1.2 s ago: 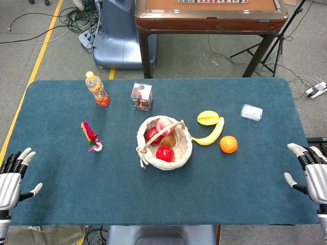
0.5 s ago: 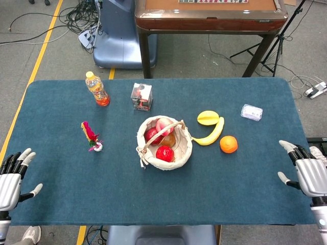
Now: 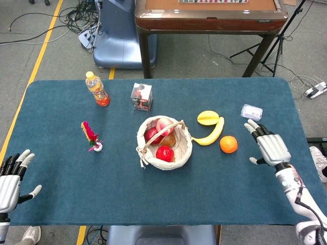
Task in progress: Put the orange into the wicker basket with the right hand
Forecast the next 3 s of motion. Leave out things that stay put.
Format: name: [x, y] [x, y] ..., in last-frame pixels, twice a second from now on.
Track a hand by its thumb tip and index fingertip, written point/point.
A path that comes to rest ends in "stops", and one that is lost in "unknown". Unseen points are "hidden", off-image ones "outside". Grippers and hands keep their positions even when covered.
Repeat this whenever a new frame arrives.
orange: [228, 144] [228, 144] [228, 144] [227, 145] [213, 147] [194, 148] [181, 146]
right robot hand: [251, 159]/[245, 125] [237, 154]/[229, 124] [232, 155]/[225, 128] [228, 154]/[222, 134] [215, 157]/[208, 136] [197, 161]/[188, 133] [200, 161]/[191, 130]

